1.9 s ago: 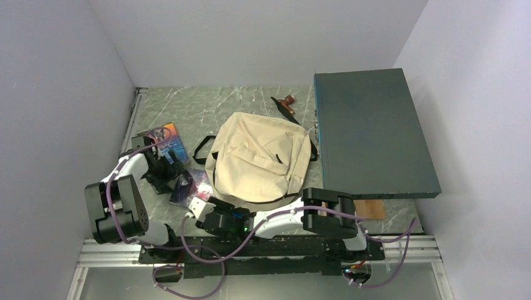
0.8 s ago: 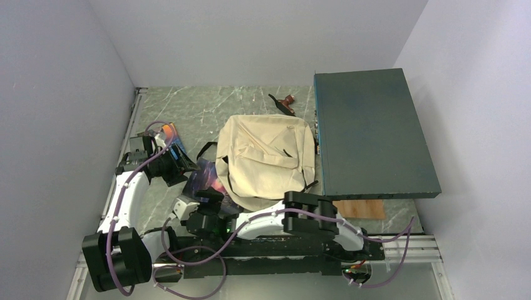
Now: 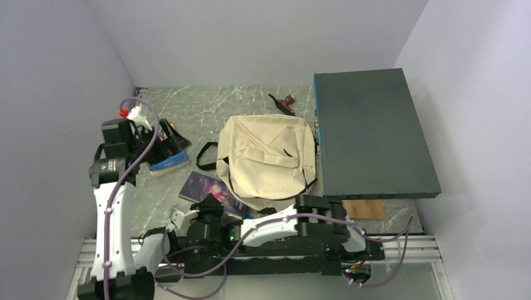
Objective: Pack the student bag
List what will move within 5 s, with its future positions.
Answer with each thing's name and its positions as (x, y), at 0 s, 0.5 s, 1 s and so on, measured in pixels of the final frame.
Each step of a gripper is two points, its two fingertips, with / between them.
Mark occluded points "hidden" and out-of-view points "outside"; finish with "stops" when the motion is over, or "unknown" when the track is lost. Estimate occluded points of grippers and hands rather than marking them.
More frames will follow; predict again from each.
beige backpack: (266, 162) (266, 162) (266, 162) (266, 162) (266, 162) (266, 162) (266, 162) (266, 163) (266, 161) (254, 162) (253, 162)
purple hardcover book: (213, 195) (189, 186) (220, 166) (228, 147) (223, 144) (170, 153) (159, 158) (169, 163) (199, 164) (215, 158) (229, 164)
robot's left gripper: (171, 153)/(190, 143) (152, 138)/(174, 129) (170, 145)/(185, 131) (198, 155)/(204, 141) (191, 135)/(193, 132) (142, 147)/(146, 145) (149, 163)/(152, 161) (158, 164)/(162, 162) (188, 164)/(190, 162) (198, 157)/(199, 154) (222, 166)/(223, 164)
robot's right gripper: (207, 198)/(208, 194) (197, 194)/(200, 189) (224, 163)/(226, 158) (220, 154)/(221, 150) (232, 176)/(236, 153) (244, 206)/(253, 180) (260, 203)/(264, 185) (263, 167)/(263, 167) (256, 136)/(256, 136) (236, 126)/(236, 126) (233, 127)/(234, 127)

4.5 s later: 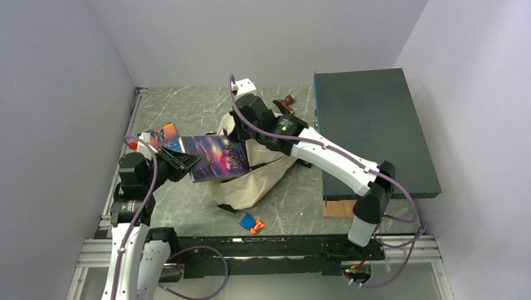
purple hardcover book: (214, 157) (228, 164) (234, 155) hidden hidden hidden hidden hidden hidden hidden hidden
blue and orange Jane Eyre book: (163, 148) (163, 148) (163, 148) (163, 148) (163, 148) (163, 148) (163, 148) (163, 148) (163, 148) (175, 174) (182, 191)
robot's left gripper: (198, 158)/(200, 156) (214, 165)/(215, 163) (232, 156)/(234, 154) (246, 148)/(247, 145) (250, 162)/(259, 147) (213, 172)/(232, 162) (164, 137)/(181, 120) (147, 121)/(156, 102) (149, 124)/(150, 104) (156, 152)/(157, 132) (162, 181)/(173, 163)
robot's right gripper: (239, 126)/(239, 126) (234, 127)/(234, 126) (234, 130)/(235, 129) (239, 131)/(240, 131) (246, 134)/(246, 133) (251, 144)/(255, 141) (240, 187)/(257, 171) (237, 189)/(255, 168) (240, 191)/(257, 171) (237, 194)/(254, 174) (211, 206)/(222, 181)

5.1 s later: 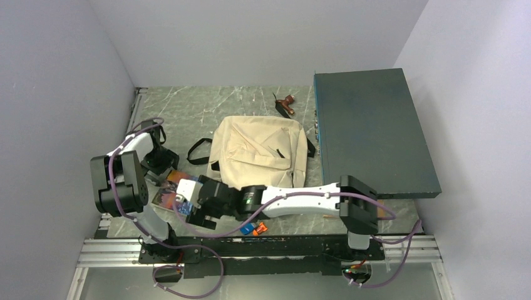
blue and orange Jane Eyre book: (183, 193) (184, 194) (185, 195) (188, 195) (194, 197) (199, 200) (200, 202) stops
robot's left gripper: (161, 186)/(175, 170) (160, 183)/(175, 171) (157, 180)/(176, 168) (171, 177)/(186, 167) (182, 171)/(195, 164) (187, 175)/(200, 167) (188, 175)/(200, 167) (190, 172)/(200, 166) (184, 177)/(201, 166) (191, 174)/(207, 165) (200, 171)/(211, 167)
robot's right gripper: (200, 217)/(208, 191) (207, 207)/(211, 202) (214, 212)/(215, 210) (218, 215)/(220, 213) (218, 217)/(221, 214) (214, 216)/(223, 205) (202, 239)/(213, 214) (196, 209)/(211, 189) (211, 213)/(219, 202) (217, 217)/(223, 211) (218, 218)/(224, 212)

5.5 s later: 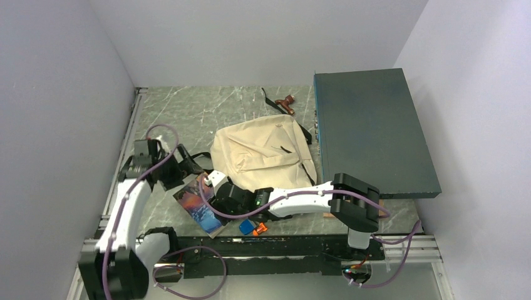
blue and orange Jane Eyre book: (207, 205) (207, 205) (209, 204) (215, 202) (219, 198) (219, 198) (220, 198) (220, 198) (220, 198) (217, 196) (201, 179)
robot's left gripper: (184, 182)/(202, 170) (183, 212)/(196, 193) (188, 208)/(197, 194) (197, 198)/(203, 188) (199, 196)/(205, 186) (200, 196)/(206, 185) (199, 199)/(206, 186) (197, 206)/(208, 189) (207, 203)/(213, 194) (210, 197)/(210, 197) (191, 179)/(191, 179)
robot's right gripper: (216, 216)/(225, 206) (215, 214)/(225, 204) (215, 216)/(225, 206) (213, 219)/(224, 206) (205, 232)/(220, 210) (210, 224)/(223, 207) (217, 214)/(217, 213) (218, 212)/(218, 212) (218, 212)/(218, 212) (215, 216)/(225, 204) (199, 218)/(217, 194)

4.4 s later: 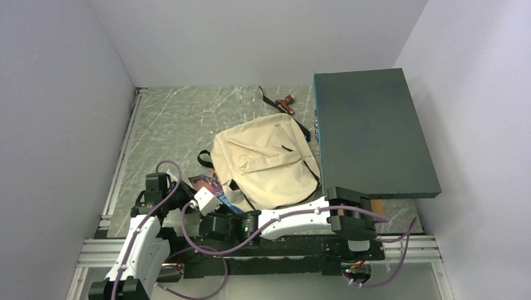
blue and orange Jane Eyre book: (219, 197) (205, 184) (194, 158) (216, 139) (231, 147) (236, 150) (238, 138) (245, 106) (245, 93) (243, 90) (248, 87)
robot's left gripper: (210, 200)/(210, 200) (196, 184)/(196, 184) (194, 158)/(194, 158) (208, 141)/(208, 141) (222, 153)/(222, 154) (226, 156)/(226, 157) (202, 143)/(218, 148) (215, 146)/(220, 147) (234, 136)/(230, 138) (243, 134)/(240, 133) (240, 121)/(238, 116)
robot's right gripper: (216, 214)/(221, 208) (202, 219)/(219, 196) (204, 192)/(226, 169) (235, 137)/(255, 124) (236, 136)/(243, 130) (245, 135)/(246, 134) (248, 136)/(250, 136) (263, 96)/(265, 100) (259, 89)/(261, 93) (262, 85)/(262, 89) (270, 83)/(270, 87)

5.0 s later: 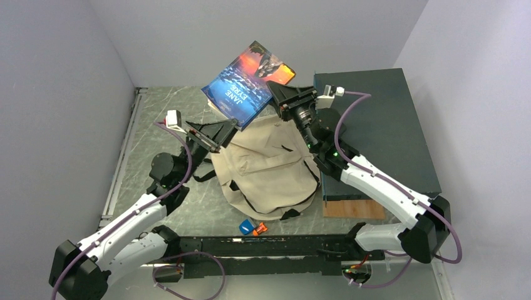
beige backpack: (265, 164) (265, 164) (265, 164) (265, 164) (265, 164) (265, 164) (265, 164) (264, 162) (256, 158) stops
blue and orange Jane Eyre book: (248, 86) (254, 96) (255, 103) (184, 136) (160, 166) (158, 172) (162, 173) (179, 179) (206, 182) (202, 174) (227, 176)
robot's left gripper: (239, 124)/(237, 119) (239, 116)/(236, 110) (234, 110)/(233, 108) (189, 134)/(192, 132) (152, 168)/(159, 166) (151, 170)/(158, 168) (154, 171)/(160, 169) (168, 175)/(173, 173) (189, 178)/(194, 176) (182, 161)/(186, 158) (206, 171)/(209, 169)
robot's right gripper: (268, 82)/(268, 86) (273, 92)/(273, 96) (275, 96)/(275, 100) (270, 129)/(288, 121) (254, 213)/(257, 183) (280, 221)/(275, 197) (270, 190)/(271, 182) (246, 148)/(247, 148) (234, 134)/(234, 134) (237, 137)/(237, 137) (239, 134)/(240, 134)

